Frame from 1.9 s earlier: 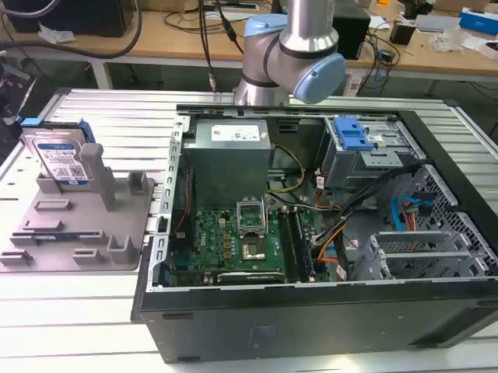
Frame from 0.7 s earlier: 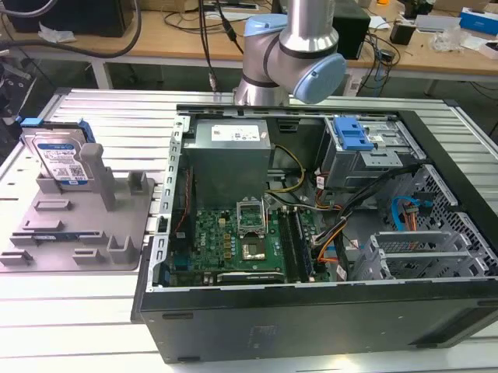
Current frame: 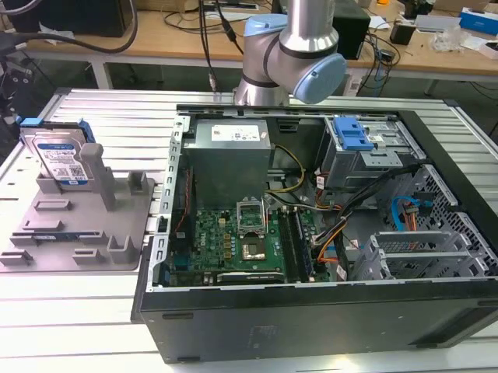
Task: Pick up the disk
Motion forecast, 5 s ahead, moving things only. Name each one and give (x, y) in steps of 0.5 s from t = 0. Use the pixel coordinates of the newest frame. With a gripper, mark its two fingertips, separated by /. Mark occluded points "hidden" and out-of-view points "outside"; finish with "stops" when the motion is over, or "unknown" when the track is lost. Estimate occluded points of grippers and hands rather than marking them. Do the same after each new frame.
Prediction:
black two-finger gripper: (16, 140)/(23, 122) (18, 138)/(24, 121) (21, 137)/(25, 119) (24, 134)/(25, 117) (25, 132)/(25, 115) (23, 132)/(24, 114) (21, 131)/(24, 113) (20, 130)/(23, 112) (18, 129)/(24, 111) stops

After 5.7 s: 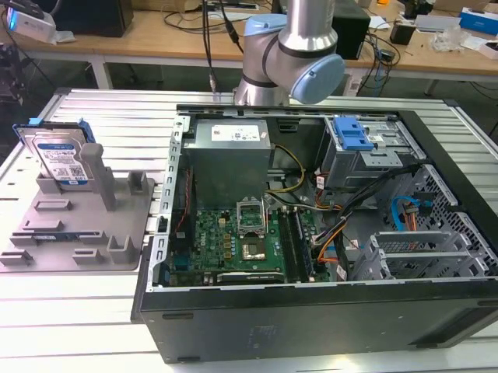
black two-finger gripper: (12, 127)/(25, 108) (11, 127)/(25, 107) (10, 127)/(26, 106) (11, 124)/(26, 103) (11, 122)/(27, 102) (12, 121)/(27, 101) (15, 123)/(30, 103) (18, 125)/(33, 105) (22, 130)/(37, 109) (25, 134)/(40, 113) (27, 137)/(42, 116)

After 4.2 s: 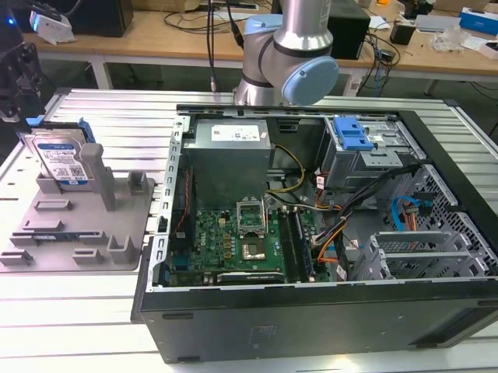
black two-finger gripper: (23, 131)/(39, 111) (26, 135)/(41, 114) (28, 137)/(43, 116) (29, 139)/(44, 118) (30, 140)/(45, 119) (31, 142)/(45, 121) (31, 144)/(46, 122) (32, 145)/(46, 124) stops

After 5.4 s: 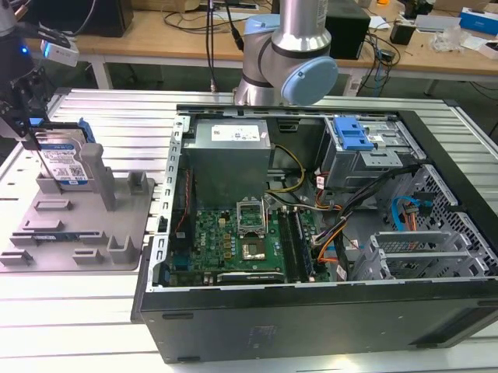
hard disk in blue caddy: (62, 155) (62, 155) (62, 155) (62, 155) (62, 155) (62, 155) (62, 155) (60, 149) (56, 140) (51, 129) (42, 110)
black two-finger gripper: (33, 148)/(47, 127) (33, 148)/(47, 128) (34, 148)/(46, 129) (34, 148)/(46, 130) (35, 148)/(45, 131) (37, 146)/(44, 134) (37, 146)/(44, 134) (33, 140)/(40, 128) (27, 129)/(34, 117) (19, 115)/(26, 103) (9, 94)/(16, 82)

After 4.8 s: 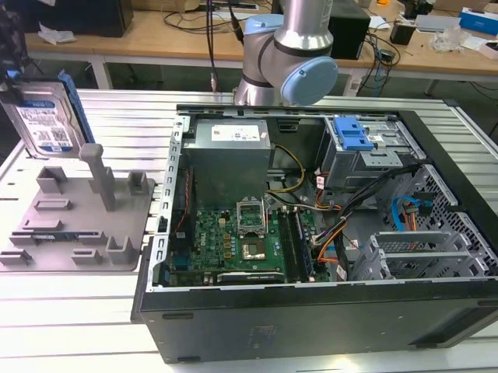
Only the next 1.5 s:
hard disk in blue caddy: (45, 117) (38, 99) (31, 81) (24, 63)
black two-finger gripper: (13, 102)/(20, 90) (4, 82)/(10, 70) outside outside

